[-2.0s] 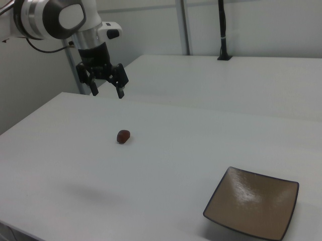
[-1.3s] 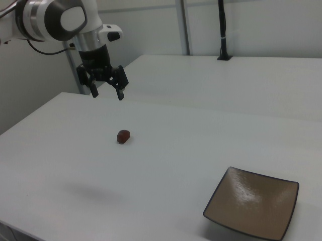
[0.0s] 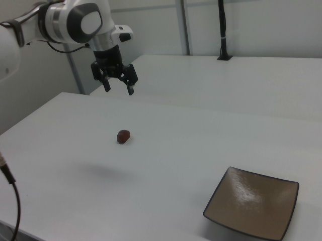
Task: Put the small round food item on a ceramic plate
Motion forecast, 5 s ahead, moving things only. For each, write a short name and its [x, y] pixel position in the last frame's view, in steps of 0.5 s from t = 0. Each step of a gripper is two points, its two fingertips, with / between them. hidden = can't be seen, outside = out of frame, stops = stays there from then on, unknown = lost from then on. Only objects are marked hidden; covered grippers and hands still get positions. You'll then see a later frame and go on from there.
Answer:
small dark red food item: [123, 137] [123, 137] [123, 137] [123, 137] [123, 137] [123, 137] [124, 137] [124, 137] [124, 132] [123, 120] [124, 110]
gripper: [132, 94]/[110, 91] [131, 100]/[112, 95] [131, 110]/[113, 105] [130, 120]/[113, 117] [132, 125]/[114, 122] [131, 131]/[116, 129] [131, 136]/[118, 134] [129, 139]/[120, 138] [126, 139]/[123, 138] [125, 128]/[123, 128] [121, 104]/[118, 104]

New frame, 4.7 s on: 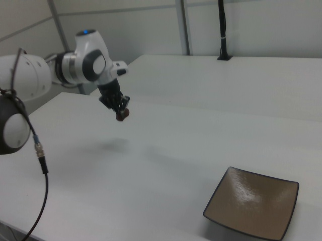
small dark red food item: [122, 114] [126, 106] [130, 98] [158, 109] [198, 130] [228, 159] [241, 184] [245, 197] [246, 201] stops
gripper: [124, 118]/[121, 118] [123, 97]/[120, 96] [127, 97]/[124, 97] [154, 106]/[151, 106] [198, 132]/[194, 132] [233, 160]/[229, 160] [247, 187]/[243, 187] [250, 204]/[244, 203] [262, 205]/[231, 200] [267, 205]/[235, 199] [254, 174]/[222, 171]

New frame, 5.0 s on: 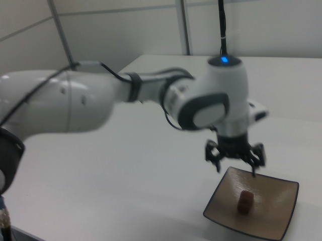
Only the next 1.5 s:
gripper: [254, 175]/[222, 172] [204, 122]/[174, 119] [146, 103]/[120, 98] [125, 100]/[100, 96]

